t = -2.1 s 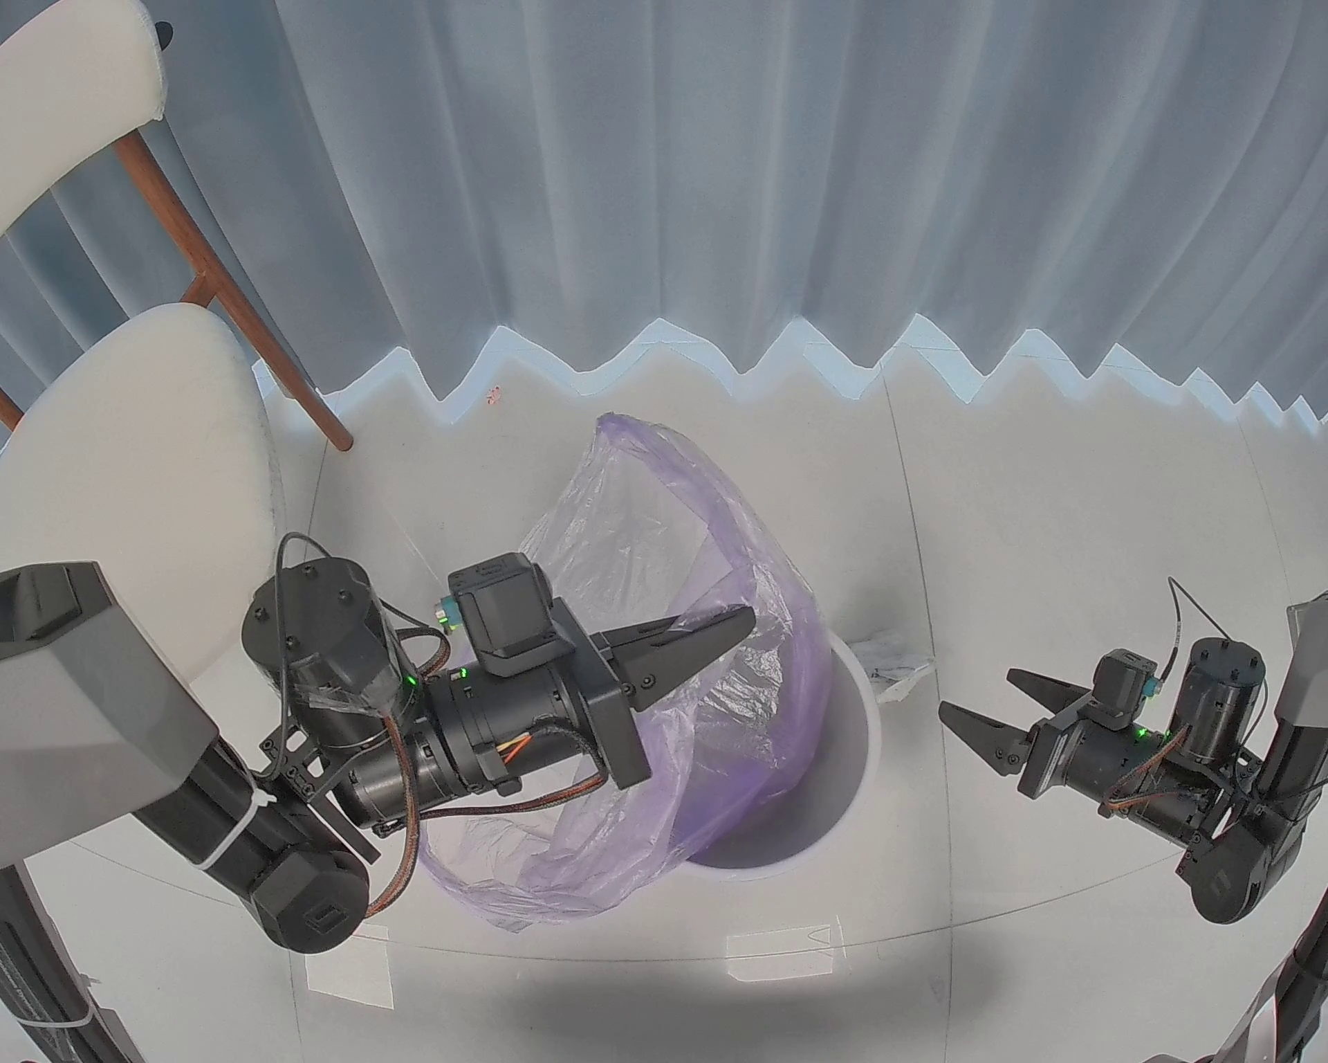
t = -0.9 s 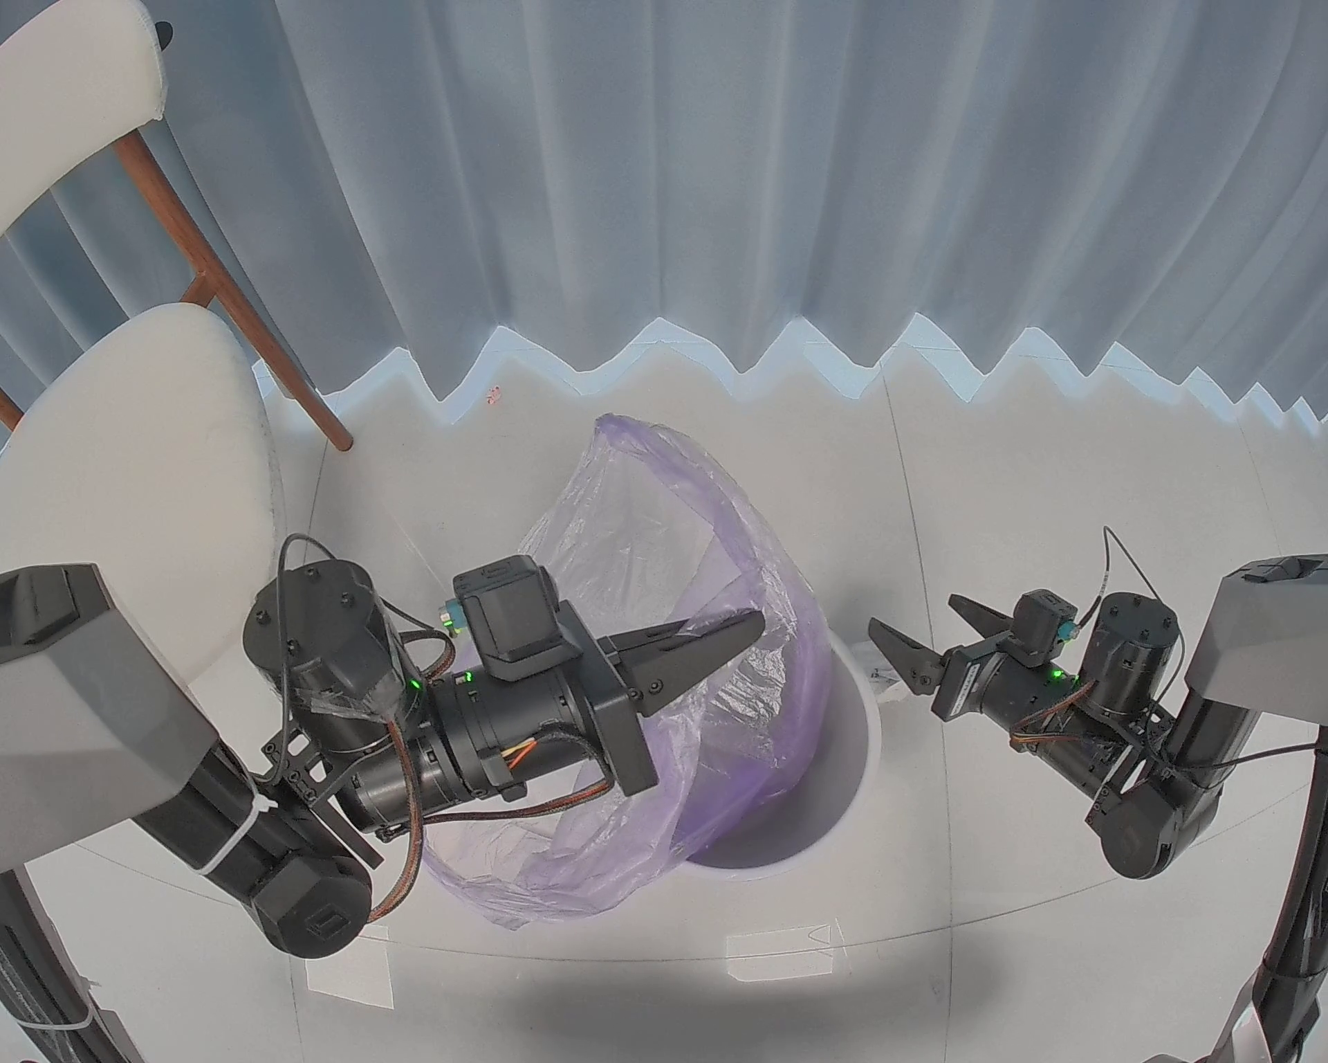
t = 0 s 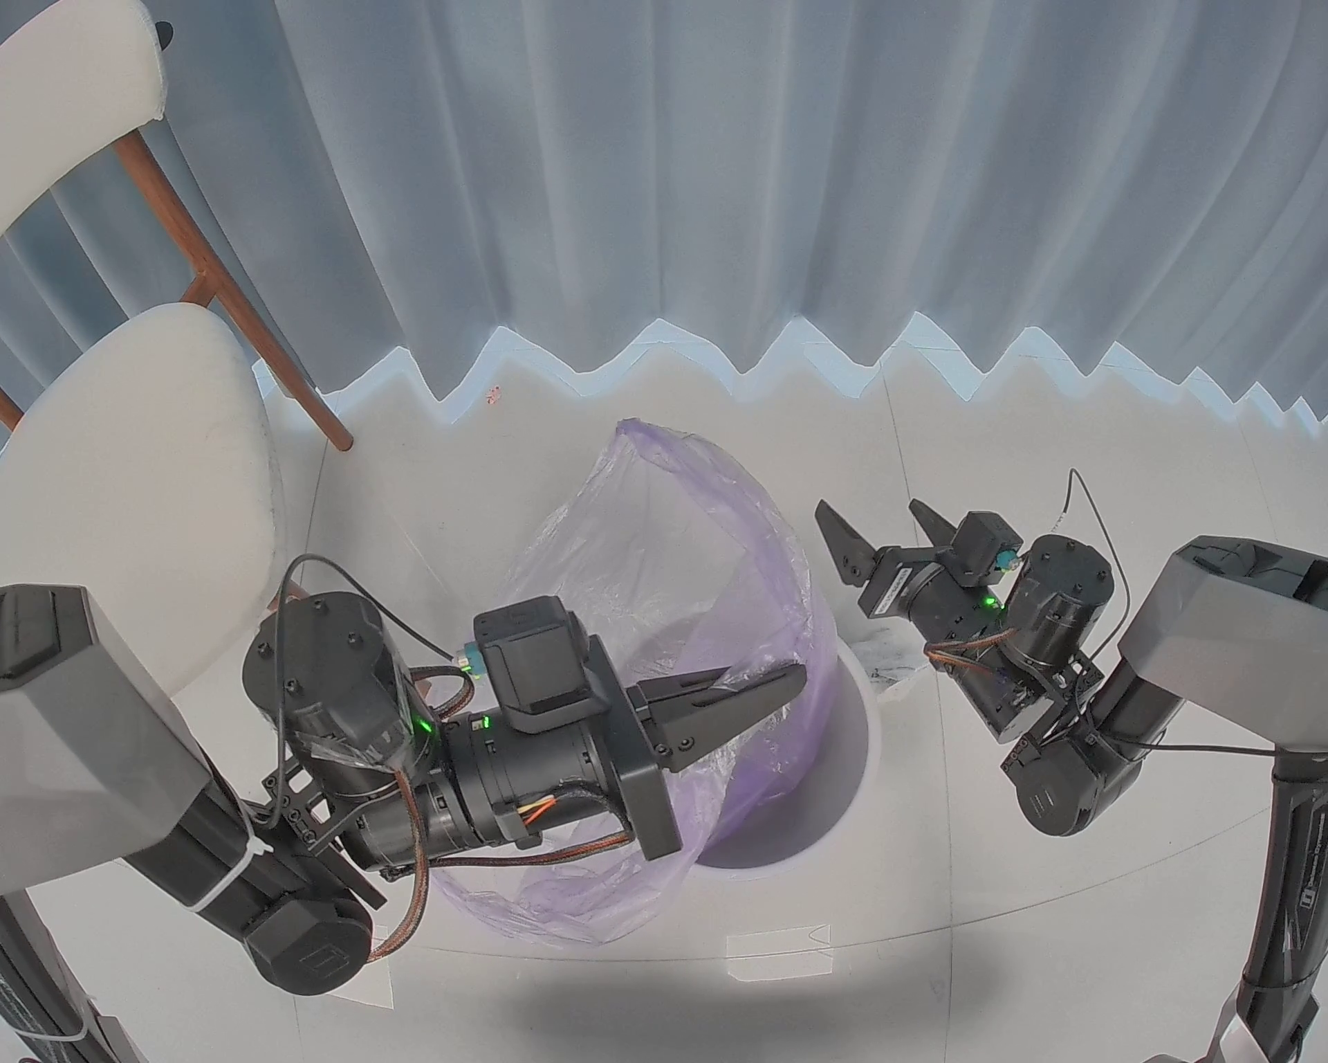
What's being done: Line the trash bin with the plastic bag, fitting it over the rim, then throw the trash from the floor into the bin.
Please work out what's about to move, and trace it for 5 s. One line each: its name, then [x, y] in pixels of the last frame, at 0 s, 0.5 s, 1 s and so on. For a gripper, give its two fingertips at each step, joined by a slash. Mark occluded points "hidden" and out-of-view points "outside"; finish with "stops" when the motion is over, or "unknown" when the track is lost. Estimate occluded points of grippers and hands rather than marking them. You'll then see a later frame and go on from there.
translucent purple plastic bag: [652, 691] [652, 696] [656, 691] [654, 691] [652, 691] [650, 691] [679, 675] [690, 673] stops
robot's left gripper: [793, 670]/[798, 675] [829, 714]/[834, 720] [833, 712]/[838, 718] [795, 652]/[800, 657] [781, 631]/[786, 636] [798, 627]/[803, 632] [814, 630]/[819, 635] [816, 652]/[821, 657] [818, 691]/[823, 695] [817, 700]/[822, 704] [843, 694]/[849, 698]
robot's right gripper: [827, 510]/[915, 512] [878, 524]/[903, 525] [819, 626]/[823, 625] [758, 740]/[762, 737] [718, 850]/[723, 847] [576, 923]/[581, 920] [603, 788]/[608, 786] [743, 747]/[748, 747] [779, 744]/[784, 744] [773, 856]/[780, 854] [750, 910]/[850, 852]

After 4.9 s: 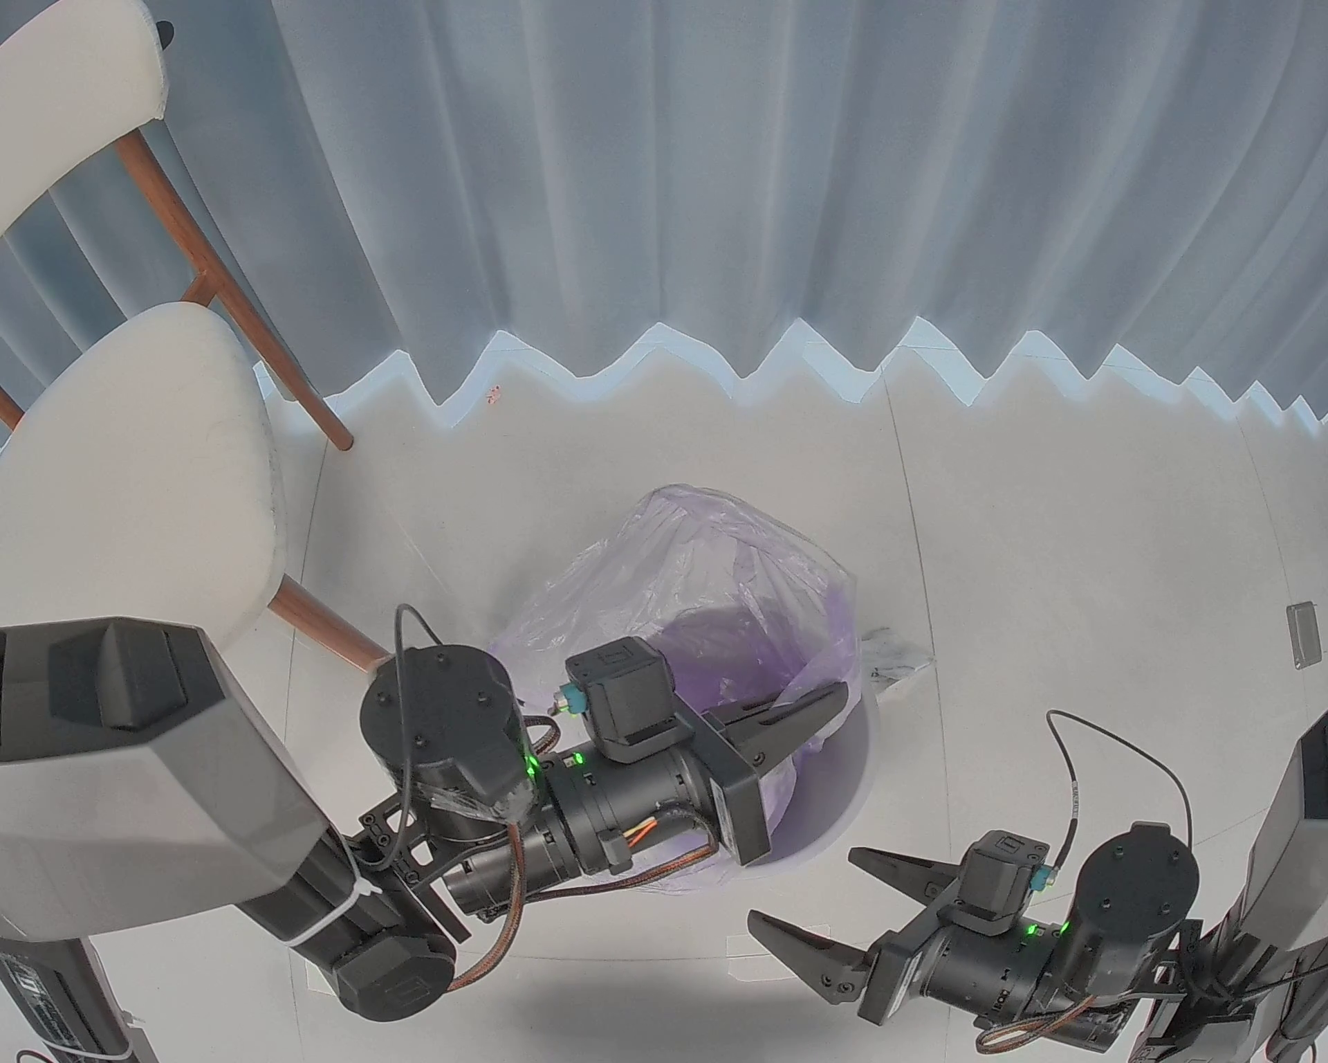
translucent purple plastic bag: [689, 677] [692, 677] [693, 677] [698, 677] [720, 696] [746, 719] [765, 732] [772, 731] [776, 728] stops
robot's left gripper: [834, 687]/[840, 690] [857, 708]/[862, 711] [858, 709]/[864, 713] [865, 727]/[871, 730] [811, 664]/[923, 738] [683, 528]/[801, 574] [529, 528]/[627, 533] [498, 602]/[595, 605] [510, 686]/[600, 690] [527, 705]/[598, 708] [553, 691]/[557, 691]
robot's right gripper: [760, 920]/[858, 861] [708, 848]/[820, 808] [718, 819]/[829, 791] [781, 808]/[787, 806] [793, 815]/[799, 813] [809, 927]/[813, 922] [852, 882]/[856, 879] stops

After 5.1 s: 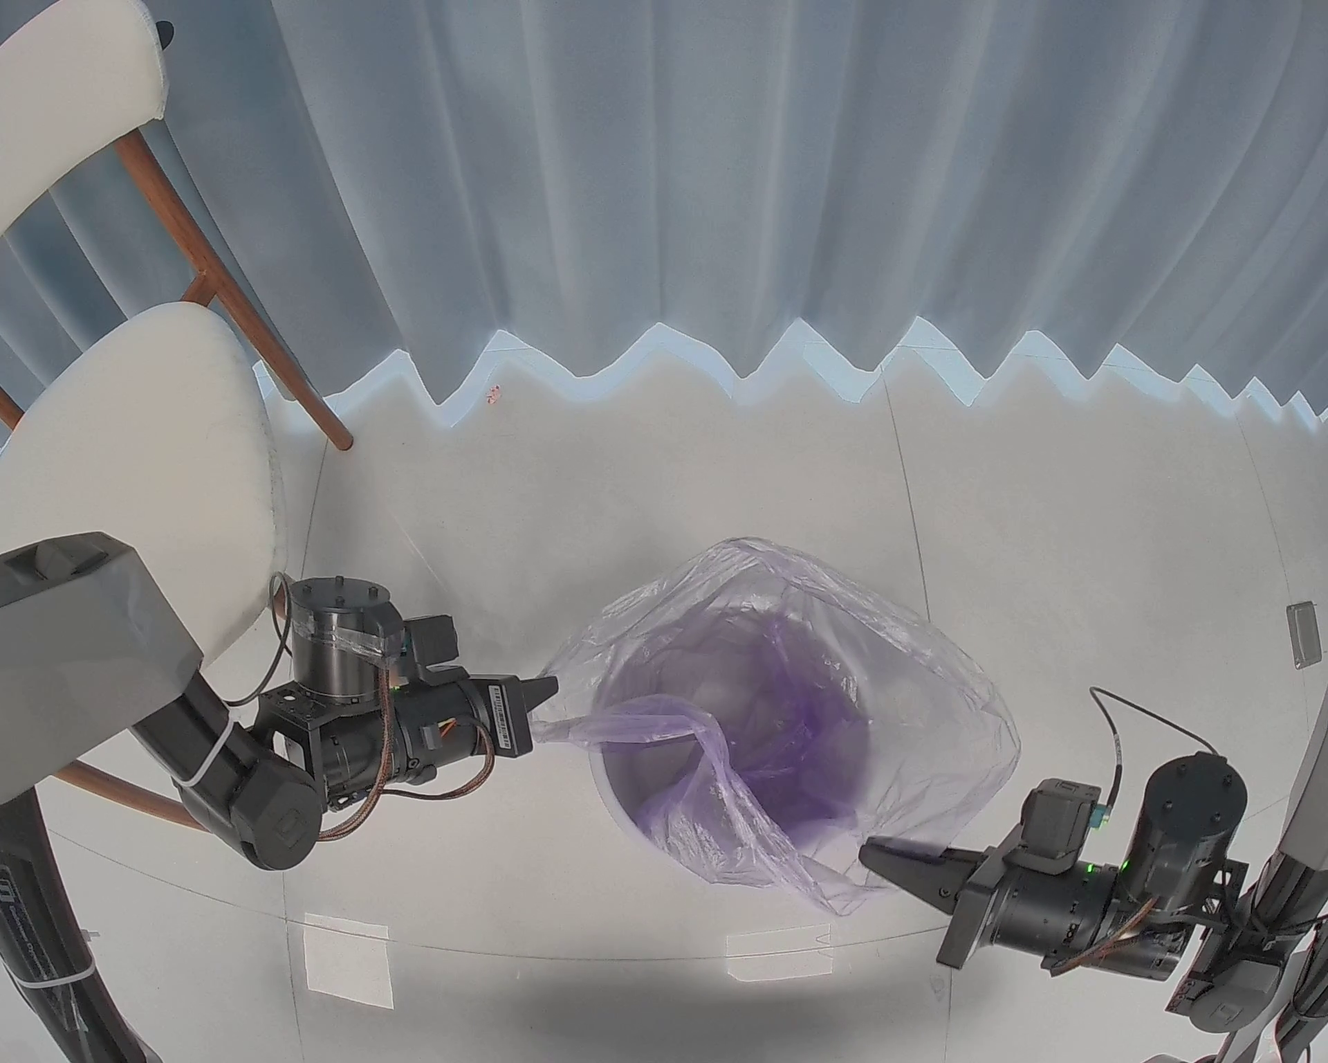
translucent purple plastic bag: [782, 720] [768, 675] [768, 685] [765, 706] [757, 715] [749, 713] [749, 712] [753, 716] [753, 718] [753, 720] [758, 746]
robot's left gripper: [550, 683]/[554, 683] [561, 600]/[564, 599] [581, 624]/[585, 623] [566, 623]/[569, 622] [546, 622]/[549, 621] [545, 624]/[549, 623] [546, 622]/[550, 621] [546, 631]/[550, 630] [547, 633]/[551, 632] [547, 634]/[551, 633] [541, 643]/[545, 642]
robot's right gripper: [870, 854]/[874, 852] [938, 685]/[942, 685] [924, 716]/[927, 717] [877, 767]/[897, 771] [899, 776]/[954, 785] [918, 751]/[973, 772] [864, 821]/[926, 828] [808, 850]/[883, 855] [810, 779]/[872, 810] [820, 811]/[826, 814] [774, 956]/[779, 955]

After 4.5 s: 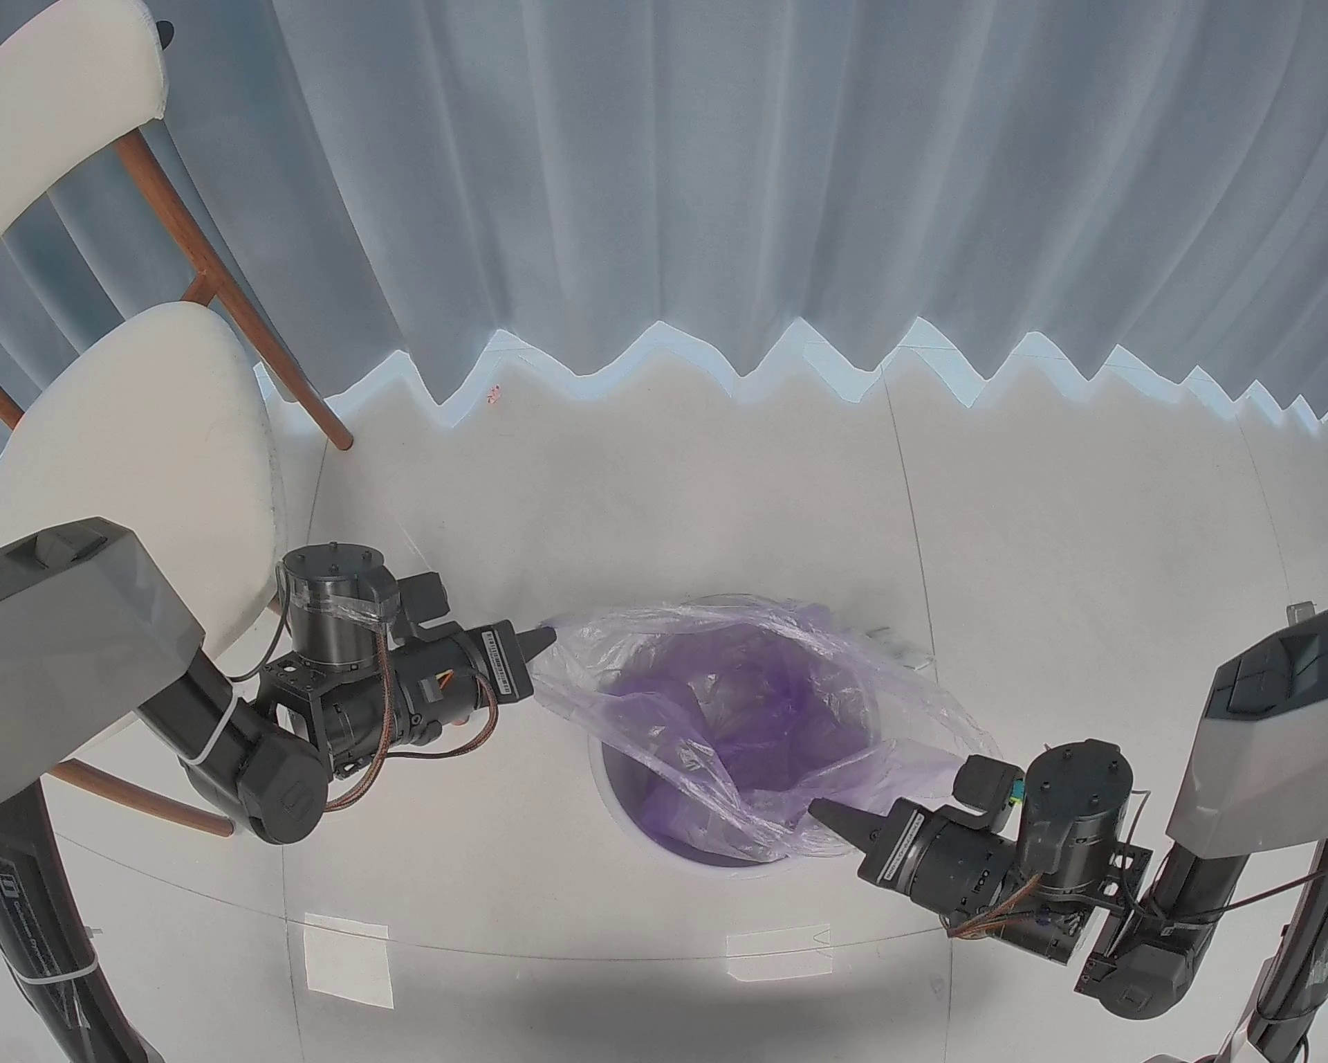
translucent purple plastic bag: [753, 720] [758, 746] [762, 762] [766, 764] [771, 767] [770, 767] [772, 753] [775, 756] [769, 755] [766, 754] [768, 743]
robot's left gripper: [547, 634]/[551, 633] [541, 643]/[545, 642] stops
robot's right gripper: [820, 811]/[826, 814] [774, 956]/[779, 955] [725, 1002]/[812, 980] [777, 913]/[852, 911] [861, 907]/[945, 919] [911, 845]/[991, 860] [915, 728]/[983, 751] [925, 757]/[994, 779] [920, 722]/[986, 751] [913, 718]/[974, 746] [947, 702]/[950, 704]

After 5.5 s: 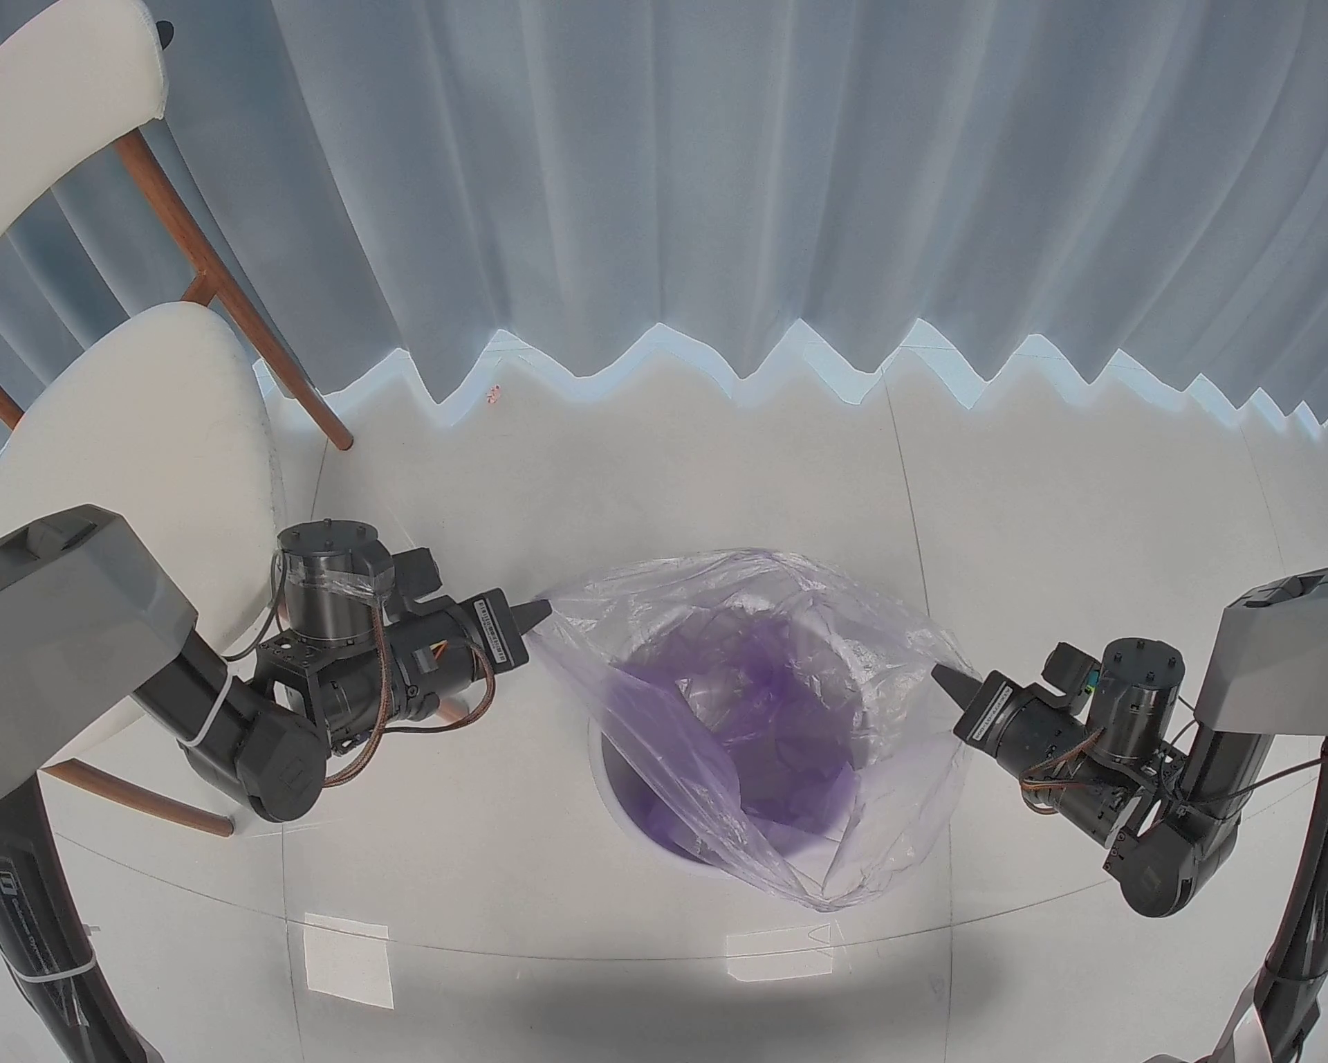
translucent purple plastic bag: [764, 708] [759, 698] [755, 687] [749, 676] [745, 677] [745, 693] [745, 704] stops
robot's left gripper: [543, 608]/[546, 606] [539, 598]/[543, 596] [548, 610]/[551, 609] [543, 585]/[546, 583] [548, 602]/[550, 599] [550, 637]/[553, 635] [555, 673]/[558, 671] [545, 698]/[548, 697] [551, 701]/[555, 699] [517, 717]/[590, 685] [515, 684]/[583, 642]
robot's right gripper: [940, 675]/[943, 677] [941, 649]/[944, 652] [935, 651]/[938, 654] [938, 623]/[940, 626] [937, 634]/[939, 637] [933, 660]/[935, 663] [917, 706]/[919, 708] [901, 749]/[904, 751] [903, 746]/[906, 748] [883, 715]/[935, 758] [897, 679]/[943, 728]

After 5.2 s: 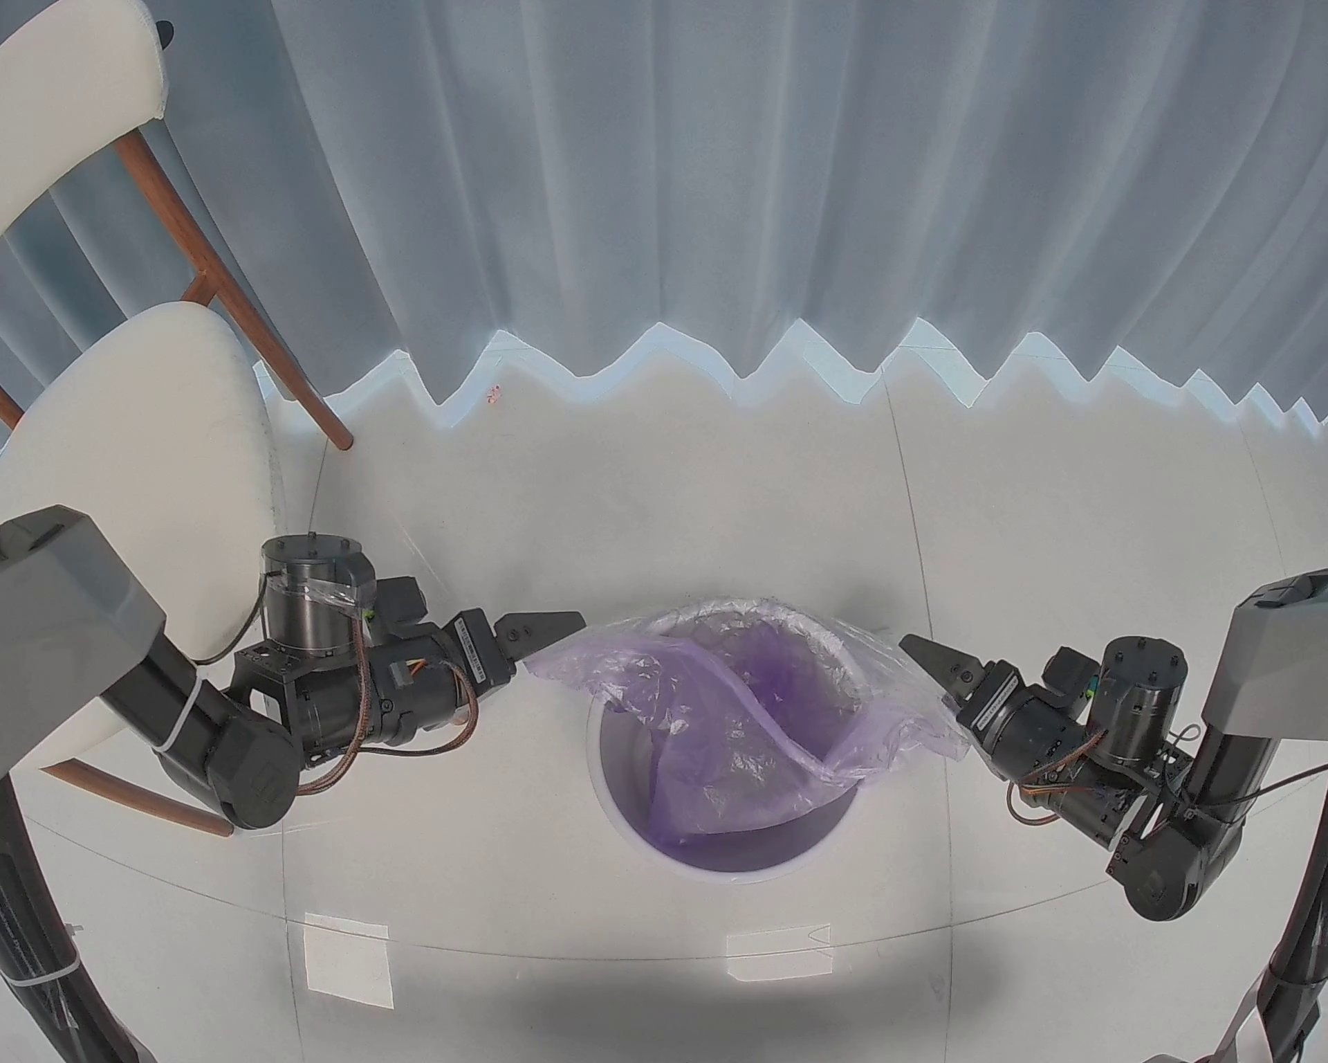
translucent purple plastic bag: [747, 710] [749, 711] [752, 712] [753, 712] [753, 712] [759, 714] [766, 717] [759, 725] [736, 731] [730, 703] [725, 674]
robot's left gripper: [513, 668]/[579, 622] [526, 657]/[582, 596] [588, 704]/[647, 637] [647, 734]/[705, 655] [674, 706]/[713, 611] [676, 716]/[715, 625] [690, 696]/[693, 692] [644, 765]/[647, 761] [631, 810]/[634, 808] [616, 803]/[620, 801] [608, 798]/[612, 797]
robot's right gripper: [908, 651]/[949, 705] [921, 652]/[959, 724] [939, 653]/[983, 734] [923, 665]/[971, 754] [863, 723]/[921, 805] [847, 709]/[900, 789] [883, 750]/[886, 755] [894, 837]/[899, 840] [804, 894]/[808, 896] [796, 921]/[800, 923] [783, 870]/[787, 872]

